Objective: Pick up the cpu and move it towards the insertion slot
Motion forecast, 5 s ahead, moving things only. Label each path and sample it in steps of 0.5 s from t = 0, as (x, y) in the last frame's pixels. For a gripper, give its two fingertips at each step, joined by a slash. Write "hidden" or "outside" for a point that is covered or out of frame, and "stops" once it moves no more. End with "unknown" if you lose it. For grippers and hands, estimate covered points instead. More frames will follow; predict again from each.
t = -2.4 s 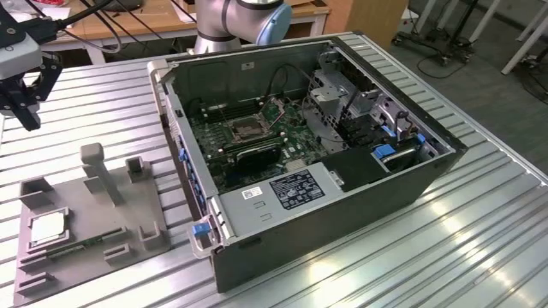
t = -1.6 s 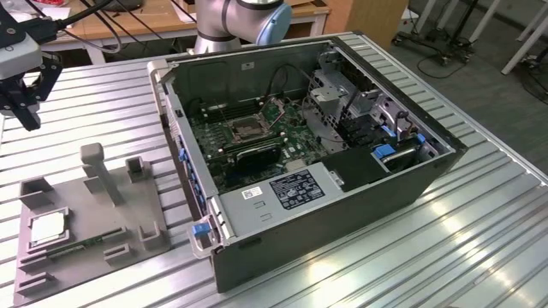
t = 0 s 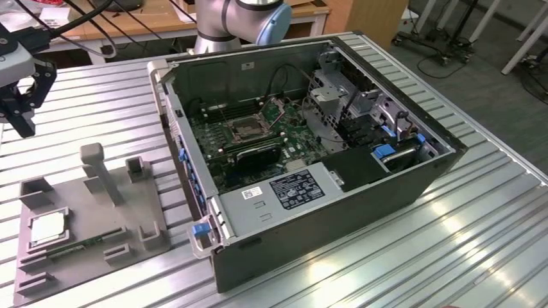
gripper: (38, 140)/(37, 140) (38, 141)/(37, 141) (38, 143)/(38, 143) (39, 145)/(38, 145) (40, 149)/(39, 149) (42, 154)/(42, 154) (45, 157)/(44, 157) (45, 158)/(45, 158) (47, 162)/(47, 162) (49, 166)/(49, 166) (45, 172)/(44, 172)

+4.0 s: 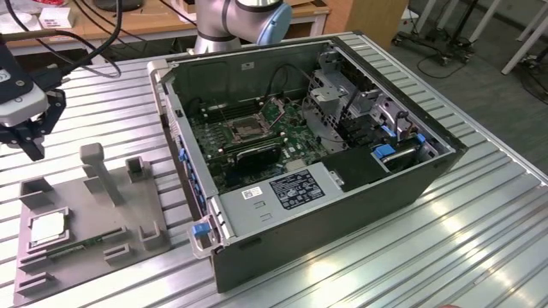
gripper: (47, 162)/(47, 162) (49, 166)/(49, 166) (45, 172)/(44, 172) (41, 180)/(40, 181) (39, 190)/(39, 190) (39, 200)/(39, 200) (42, 205)/(41, 205) stops

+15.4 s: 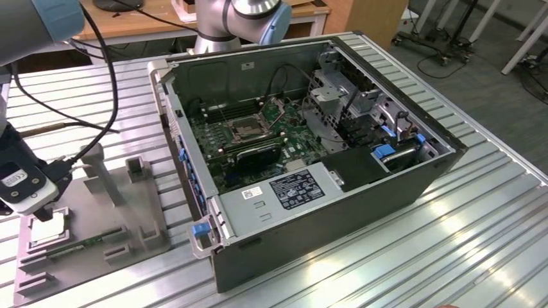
gripper: (57, 220)/(56, 220) (56, 222)/(55, 223) (55, 223)/(55, 223) (56, 224)/(55, 224) (56, 224)/(56, 224) (57, 225)/(57, 226) (55, 226)/(55, 226) (55, 227)/(54, 227) (55, 227)/(54, 227) (58, 226)/(52, 228) (64, 224)/(45, 230)

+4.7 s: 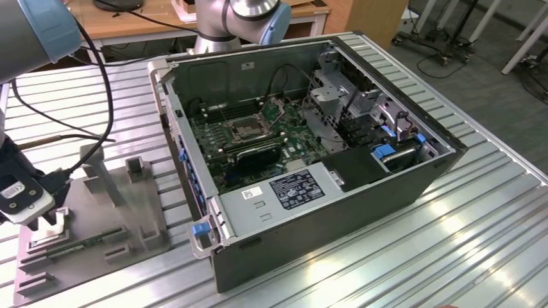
gripper: (60, 225)/(49, 229) (67, 222)/(41, 231) (71, 220)/(36, 232) (72, 220)/(34, 233) (72, 220)/(34, 233) (73, 220)/(35, 233) (74, 221)/(36, 234) (75, 223)/(38, 236) stops

